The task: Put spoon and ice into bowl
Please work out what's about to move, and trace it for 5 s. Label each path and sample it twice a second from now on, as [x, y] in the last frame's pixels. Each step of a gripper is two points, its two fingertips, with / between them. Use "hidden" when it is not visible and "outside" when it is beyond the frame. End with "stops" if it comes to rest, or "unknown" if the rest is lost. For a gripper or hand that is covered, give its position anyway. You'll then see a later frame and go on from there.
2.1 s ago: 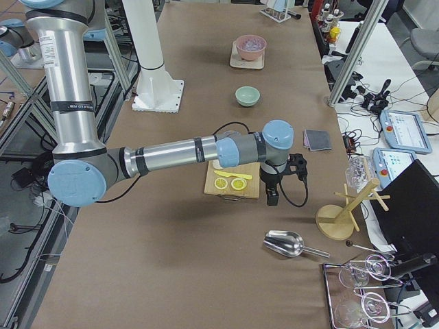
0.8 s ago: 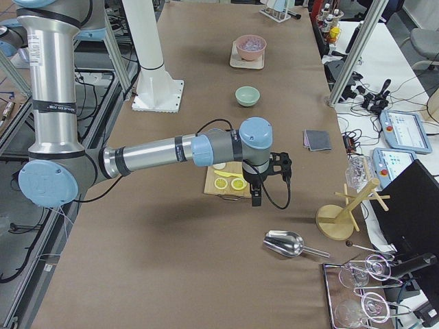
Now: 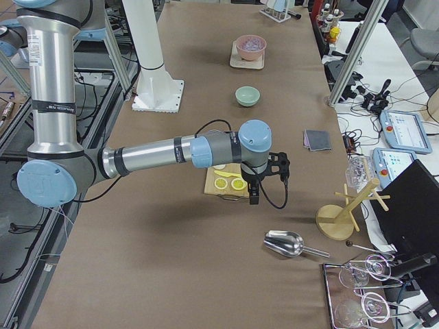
white spoon: hidden [237, 149] [237, 149] [237, 149] [237, 149] [237, 148] [238, 144] [244, 122] [249, 103] [256, 96] [258, 93]
left gripper: [254, 204]/[254, 200] [254, 188]/[254, 184] [250, 170]/[250, 166] [243, 156]/[243, 153] [243, 154]/[243, 151] [243, 152]/[244, 150] [244, 147]/[245, 145] [250, 126]/[250, 124] [255, 107]/[256, 105] [262, 99]/[263, 97] [264, 96]/[265, 94]
right gripper: outside outside outside [257, 17]/[257, 15] [258, 20]/[258, 18] [258, 23]/[258, 21] [258, 27]/[258, 25] [257, 35]/[257, 33] [254, 42]/[254, 40] [251, 44]/[251, 42] [250, 45]/[250, 43]

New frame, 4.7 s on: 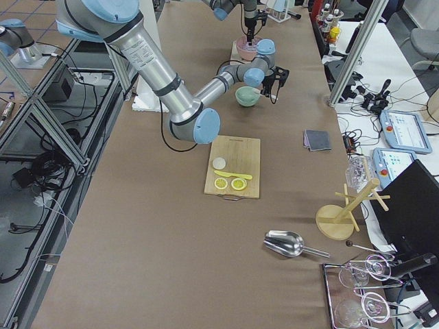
white spoon: [259, 93] [257, 93] [255, 94] [253, 96] [252, 98] hidden hidden hidden hidden [252, 98] [252, 98]
clear ice cube: [250, 45] [250, 45] [250, 45] [250, 45] [251, 45] [253, 59] [252, 82] [249, 90] [247, 97] [245, 101] [245, 101]
left gripper: [265, 96]/[265, 94] [263, 96]/[264, 93] [261, 96]/[262, 93] [260, 98]/[261, 95] [259, 104]/[260, 101] [257, 130]/[258, 126] [253, 154]/[254, 151] [250, 166]/[250, 163] [246, 177]/[246, 173] [244, 186]/[244, 181] [245, 192]/[245, 188]
right gripper: [250, 45]/[250, 43] [249, 46]/[249, 43] [249, 46]/[249, 44] [249, 45]/[249, 43] [251, 46]/[251, 44] [253, 60]/[253, 58] [252, 82]/[252, 80] [255, 70]/[255, 68] [258, 53]/[258, 51] [260, 31]/[260, 29] [261, 10]/[261, 8]

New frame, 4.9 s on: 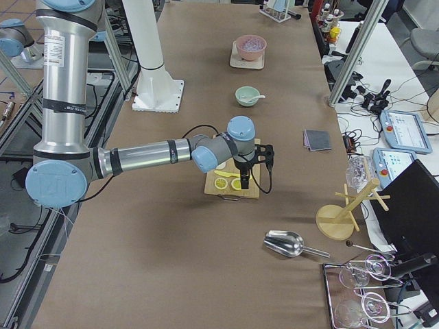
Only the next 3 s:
left gripper: [245, 189]/[245, 185] [247, 201]/[247, 197] [248, 208]/[248, 204] [249, 211]/[249, 207] [250, 214]/[250, 210] [255, 217]/[255, 213] [259, 219]/[259, 215]

